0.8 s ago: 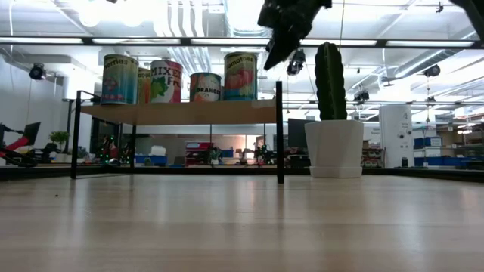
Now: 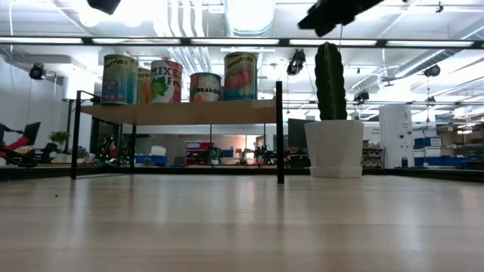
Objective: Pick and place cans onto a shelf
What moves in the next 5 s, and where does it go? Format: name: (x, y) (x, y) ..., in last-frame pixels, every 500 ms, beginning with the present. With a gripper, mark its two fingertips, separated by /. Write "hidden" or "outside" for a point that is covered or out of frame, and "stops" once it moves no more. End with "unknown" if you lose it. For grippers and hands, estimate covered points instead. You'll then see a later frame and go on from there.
robot's left gripper: outside outside (95, 11)/(95, 11) (87, 11)/(87, 11) (92, 21)/(92, 21) (94, 28)/(94, 28) (95, 35)/(95, 35) stops
robot's right gripper: (296, 28)/(296, 28) (325, 36)/(325, 36) (333, 51)/(333, 51) (345, 52)/(345, 52) (360, 57)/(360, 57) (378, 48)/(378, 48) (377, 58)/(377, 58) (376, 62)/(376, 62) stops

